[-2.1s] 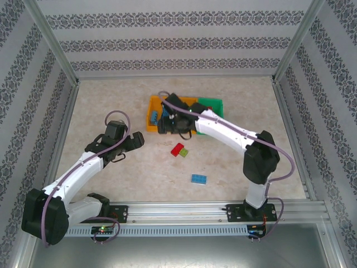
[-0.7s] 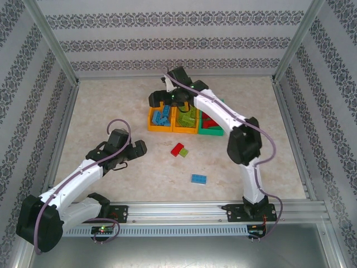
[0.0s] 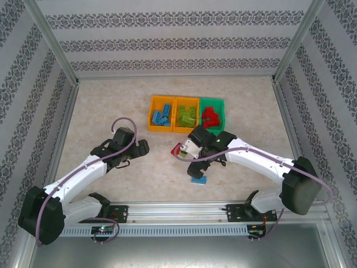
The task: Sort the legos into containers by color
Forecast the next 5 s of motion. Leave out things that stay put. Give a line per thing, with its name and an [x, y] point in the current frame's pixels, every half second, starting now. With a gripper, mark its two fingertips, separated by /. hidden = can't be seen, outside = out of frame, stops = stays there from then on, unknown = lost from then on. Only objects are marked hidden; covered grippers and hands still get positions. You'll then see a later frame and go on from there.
blue lego brick: [199, 179] [199, 179] hidden [180, 132] [171, 116] [163, 108] stops
small green lego brick: [184, 152] [184, 152] hidden [184, 152] [184, 152] [184, 152] [184, 152] [184, 152] [184, 152] [184, 149] [186, 139]
robot's left gripper: [126, 152]/[145, 147] [125, 151]/[144, 146] [125, 151]/[143, 145] [124, 151]/[142, 146] [124, 151]/[142, 146] [123, 153]/[141, 147] [123, 153]/[141, 147] [141, 151]/[160, 152] [142, 148]/[162, 152] stops
robot's right gripper: [193, 172]/[203, 155] [197, 183]/[202, 168] [199, 183]/[202, 174] [188, 164]/[190, 159] [166, 112]/[171, 112] [158, 101]/[164, 102] [157, 101]/[169, 104] [168, 112]/[182, 110] [188, 158]/[201, 150] [180, 160]/[190, 151] [183, 156]/[188, 152]

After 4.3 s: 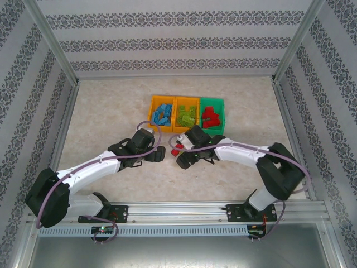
small green lego brick: [184, 152] [185, 143] [187, 134] [189, 124] [189, 114] [188, 114] hidden hidden hidden hidden hidden
red lego brick: [177, 149] [177, 149] [177, 149] [177, 149] [177, 149] [177, 149] hidden hidden hidden [213, 118] [213, 117]
robot's left gripper: [142, 148]/[161, 152] [141, 148]/[161, 151] [141, 148]/[160, 150] [144, 149]/[163, 152] [157, 147]/[175, 152] [167, 147]/[182, 153] [171, 148]/[181, 153] [181, 143]/[186, 146] [212, 113]/[217, 115] [207, 115]/[217, 117] [195, 114]/[213, 118]
robot's right gripper: [181, 162]/[192, 151] [181, 158]/[189, 150] [185, 150]/[188, 147] [184, 117]/[188, 116] [184, 110]/[193, 110] [189, 112]/[207, 110] [217, 121]/[236, 124] [229, 130]/[248, 135] [231, 130]/[250, 136] [232, 131]/[250, 137] [232, 128]/[250, 133]

